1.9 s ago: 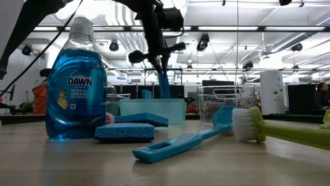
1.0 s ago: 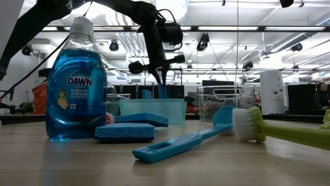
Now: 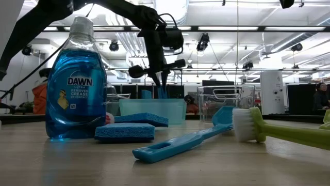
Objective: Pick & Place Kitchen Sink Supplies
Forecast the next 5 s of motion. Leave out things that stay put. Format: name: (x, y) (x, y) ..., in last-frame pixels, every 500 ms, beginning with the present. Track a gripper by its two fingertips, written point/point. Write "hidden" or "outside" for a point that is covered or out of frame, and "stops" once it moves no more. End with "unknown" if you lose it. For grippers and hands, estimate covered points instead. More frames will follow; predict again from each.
robot's left gripper: (161, 92)/(162, 92) (162, 93)/(164, 92) (162, 93)/(168, 91) (162, 93)/(168, 91) (162, 89)/(168, 87) (164, 73)/(169, 70) (169, 47)/(173, 43) (160, 46)/(160, 39) (126, 83)/(121, 77) (129, 92)/(122, 88) (133, 106)/(126, 104)

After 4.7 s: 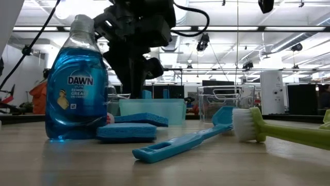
blue sponge: (141, 120) (144, 119) (150, 119) (160, 119) (163, 120) (162, 121) (162, 120) (157, 100) (156, 79) (156, 58) (155, 70)
blue sponge: (127, 132) (128, 132) (128, 132) (127, 131) (128, 131) (129, 123) (135, 131) stops
Dawn dish soap bottle: (77, 83) (75, 83) (74, 82) (74, 82) (65, 80) stops
robot's left gripper: (135, 96)/(129, 92) (123, 114)/(116, 112) (133, 117)/(127, 117) (148, 109)/(142, 110) (152, 111)/(145, 114) (151, 119)/(145, 123) (150, 116)/(150, 116) (149, 90)/(149, 90) (155, 51)/(155, 51) (156, 52)/(156, 52) (157, 61)/(157, 61)

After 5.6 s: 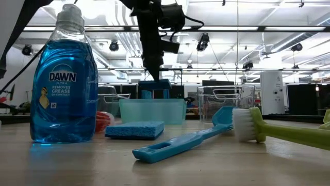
robot's left gripper: (156, 80)/(156, 80) (157, 79)/(157, 79) (157, 82)/(157, 82) (158, 82)/(158, 82) (158, 84)/(158, 84) (158, 84)/(158, 84) (158, 84)/(158, 84) (158, 84)/(158, 84) (158, 84)/(158, 85) (161, 74)/(161, 75) (167, 52)/(167, 50)

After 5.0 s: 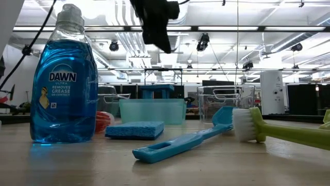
blue sponge: (135, 131) (135, 131) (135, 131) (135, 131) (134, 130) (133, 129) (131, 127) (129, 129) stops
robot's left gripper: (167, 52)/(167, 50) (160, 39)/(159, 34) (158, 61)/(155, 47) (153, 90)/(150, 80) (152, 106)/(149, 99) (151, 116)/(149, 113) (142, 126)/(139, 123) (143, 123)/(143, 123) (147, 105)/(147, 105) (145, 112)/(143, 107) (140, 122)/(137, 117)

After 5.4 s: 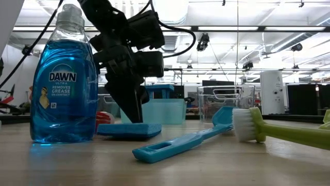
blue sponge: (129, 130) (139, 129) (187, 50) (184, 0) hidden hidden hidden hidden hidden hidden hidden
robot's left gripper: (138, 124)/(136, 122) (144, 117)/(144, 117) (177, 54)/(177, 54) outside outside outside outside outside outside stops

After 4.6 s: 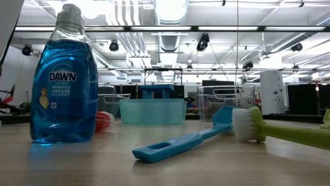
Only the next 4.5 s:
blue sponge: hidden hidden hidden hidden hidden (166, 36) (166, 49) (161, 57) (157, 63) (157, 69)
robot's right gripper: outside outside outside outside outside (162, 13)/(168, 32) (164, 53)/(168, 64) (156, 58)/(158, 62) (154, 68)/(156, 72) (156, 72)/(158, 76)

